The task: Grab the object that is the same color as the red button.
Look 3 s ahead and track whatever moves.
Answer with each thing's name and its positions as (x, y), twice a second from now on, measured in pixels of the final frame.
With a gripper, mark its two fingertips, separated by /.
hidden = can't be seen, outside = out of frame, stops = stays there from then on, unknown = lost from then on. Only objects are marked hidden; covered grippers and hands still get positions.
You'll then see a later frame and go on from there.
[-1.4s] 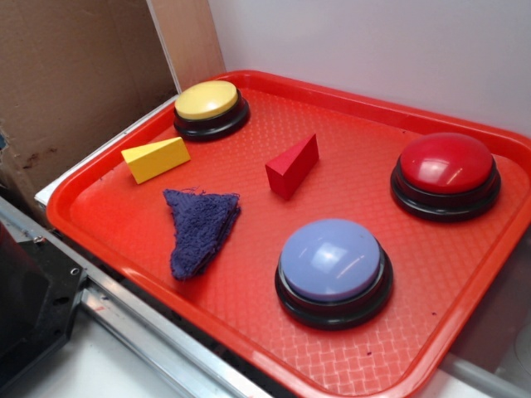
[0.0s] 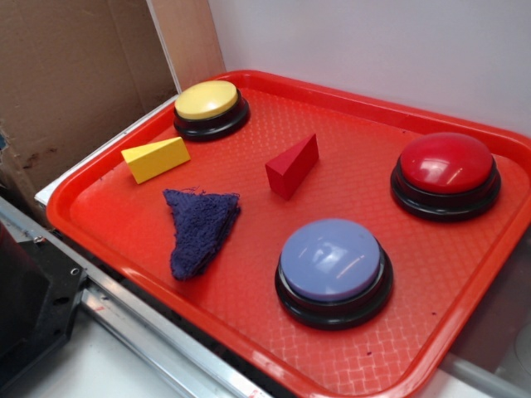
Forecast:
red triangular block: (292, 166) (292, 166) (292, 166) (292, 166) (292, 166) (288, 156) (278, 124)
robot's right gripper: outside (275, 71)/(307, 105) (263, 121)/(296, 148) (272, 156)/(304, 182) (273, 171)/(303, 200) (281, 182)/(301, 200) (249, 95)/(268, 111)

